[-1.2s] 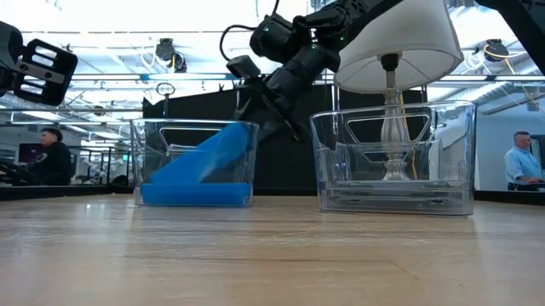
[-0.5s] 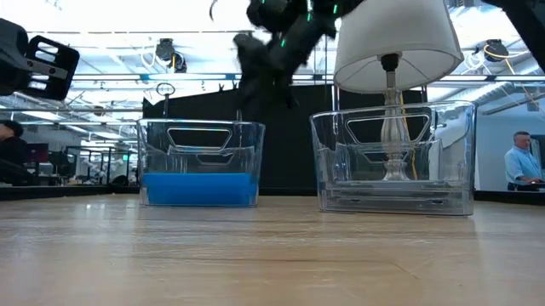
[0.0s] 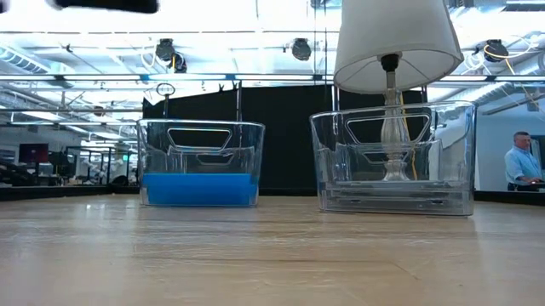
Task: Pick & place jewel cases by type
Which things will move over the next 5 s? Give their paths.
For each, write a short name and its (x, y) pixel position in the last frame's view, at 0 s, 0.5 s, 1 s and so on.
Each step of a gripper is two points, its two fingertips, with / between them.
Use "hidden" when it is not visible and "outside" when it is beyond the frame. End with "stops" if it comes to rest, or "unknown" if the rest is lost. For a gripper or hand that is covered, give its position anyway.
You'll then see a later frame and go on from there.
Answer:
left gripper: outside outside outside (118, 14)/(114, 12) (106, 25)/(103, 22) (94, 15)/(90, 12) (110, 61)/(106, 58) (114, 69)/(111, 65) (115, 70)/(112, 67) stops
right gripper: outside outside outside (428, 0)/(432, 1) (444, 14)/(445, 19) (439, 31)/(441, 35) (429, 59)/(431, 64) (427, 52)/(428, 56) (427, 47)/(429, 52) (428, 42)/(429, 47) (428, 37)/(430, 43)

